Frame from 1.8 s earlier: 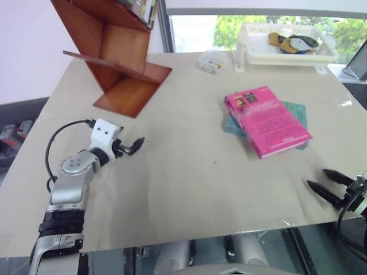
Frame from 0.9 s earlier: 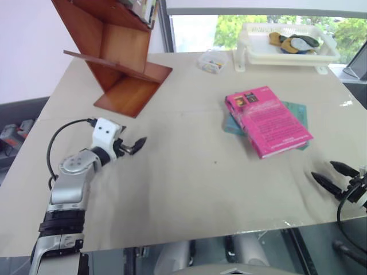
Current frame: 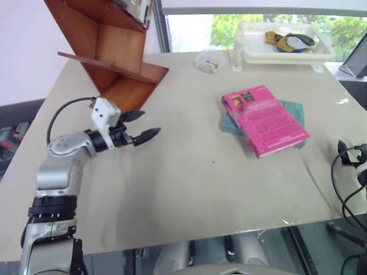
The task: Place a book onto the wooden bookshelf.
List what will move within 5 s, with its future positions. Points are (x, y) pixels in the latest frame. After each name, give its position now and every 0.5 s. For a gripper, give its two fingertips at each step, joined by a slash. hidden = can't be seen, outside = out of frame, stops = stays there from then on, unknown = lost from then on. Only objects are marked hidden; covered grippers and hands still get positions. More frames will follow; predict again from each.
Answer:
pink hardcover book: (266, 120) (263, 119) (248, 118) (227, 117) (215, 117) (212, 117) (212, 117) (208, 117) stops
teal hardcover book: (266, 119) (263, 118) (249, 118) (231, 119) (223, 120) stops
left gripper: (145, 112)/(161, 128) (141, 117)/(153, 140) (140, 120)/(151, 145) (140, 122)/(150, 147) (140, 123)/(151, 148) (141, 123)/(152, 148) (142, 123)/(153, 147) (137, 126)/(149, 149) (136, 126)/(149, 148) (136, 126)/(151, 145) (143, 128)/(158, 138)
right gripper: (340, 140)/(361, 137) (314, 133)/(338, 129) (287, 133)/(310, 124) (259, 145)/(277, 131) (237, 164)/(247, 147) (257, 147)/(271, 133) (263, 103)/(284, 95) (246, 94)/(269, 84) (240, 93)/(262, 81) (237, 91)/(259, 78) (259, 105)/(280, 90)

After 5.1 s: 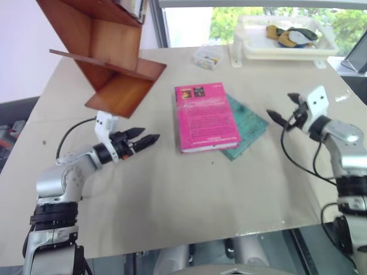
pink hardcover book: (206, 116) (206, 116) (210, 116) (207, 105) (204, 83) (218, 44) (186, 35) (152, 40) (143, 44) (134, 48) (134, 55)
left gripper: (145, 129)/(159, 135) (178, 130)/(180, 131) (196, 114)/(194, 127) (195, 103)/(193, 115) (190, 84)/(189, 93) (192, 44)/(194, 61) (162, 29)/(163, 47) (135, 30)/(135, 47) (134, 33)/(133, 50) (133, 35)/(131, 52) (107, 20)/(117, 62)
right gripper: (267, 110)/(287, 94) (285, 142)/(304, 120) (284, 142)/(304, 118) (285, 150)/(301, 127) (287, 156)/(299, 134) (295, 150)/(304, 128) (305, 140)/(312, 117) (312, 135)/(318, 110) (316, 133)/(323, 108) (320, 132)/(328, 106) (321, 131)/(330, 105)

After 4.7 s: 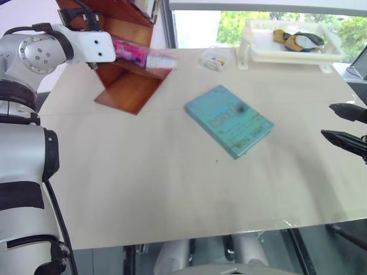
pink hardcover book: (132, 53) (135, 56) (138, 58) (133, 55) (127, 51) (116, 52) stops
left gripper: (112, 17)/(122, 60) (103, 22)/(114, 64) (95, 27)/(106, 68) (92, 31)/(100, 66) (92, 36)/(93, 61) (52, 25)/(76, 63) (42, 10)/(66, 54) (38, 2)/(59, 31) (81, 7)/(92, 41) (125, 21)/(125, 63) (145, 30)/(144, 70)
right gripper: (321, 131)/(329, 106) (321, 131)/(330, 105) (322, 131)/(331, 104) (321, 132)/(331, 106) (321, 132)/(330, 107) (321, 135)/(330, 109) (321, 135)/(330, 109) (325, 127)/(333, 100) (329, 121)/(332, 94) (330, 118)/(331, 92) (328, 121)/(329, 94)

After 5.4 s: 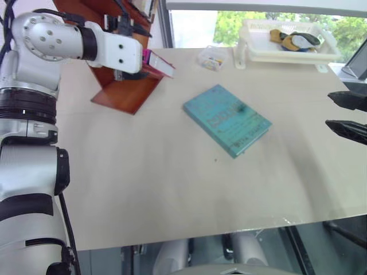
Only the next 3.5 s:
pink hardcover book: (116, 52) (116, 52) (116, 52) (112, 46) (105, 46) (104, 47) (104, 49) (105, 50)
left gripper: (152, 36)/(149, 74) (160, 36)/(157, 71) (154, 39)/(147, 72) (138, 40)/(131, 65) (126, 27)/(123, 60) (119, 22)/(119, 62) (83, 0)/(88, 38) (82, 71)/(98, 100)
right gripper: (325, 121)/(327, 95) (323, 119)/(327, 91) (324, 118)/(328, 90) (323, 119)/(328, 90) (324, 119)/(329, 89) (325, 114)/(330, 85) (331, 112)/(334, 84) (340, 119)/(343, 95)

